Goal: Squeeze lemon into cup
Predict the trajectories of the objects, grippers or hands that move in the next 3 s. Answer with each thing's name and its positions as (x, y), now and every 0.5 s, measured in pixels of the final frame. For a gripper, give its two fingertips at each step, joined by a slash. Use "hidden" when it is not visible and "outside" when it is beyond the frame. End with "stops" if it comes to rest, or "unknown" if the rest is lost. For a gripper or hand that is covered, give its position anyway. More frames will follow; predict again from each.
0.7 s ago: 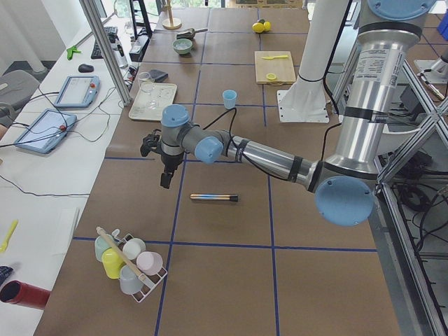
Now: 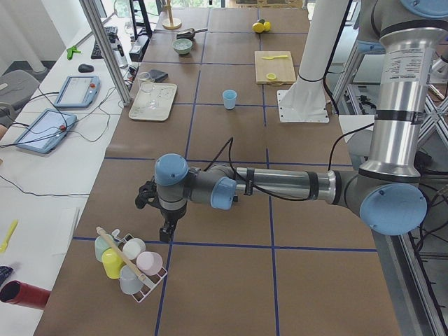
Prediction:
robot's left gripper: (169, 237)/(180, 215) (180, 251)/(188, 227) (182, 245)/(190, 220) (182, 243)/(190, 219) stops
robot's right gripper: (211, 9)/(212, 4) (214, 8)/(215, 4) (217, 10)/(218, 6) stops

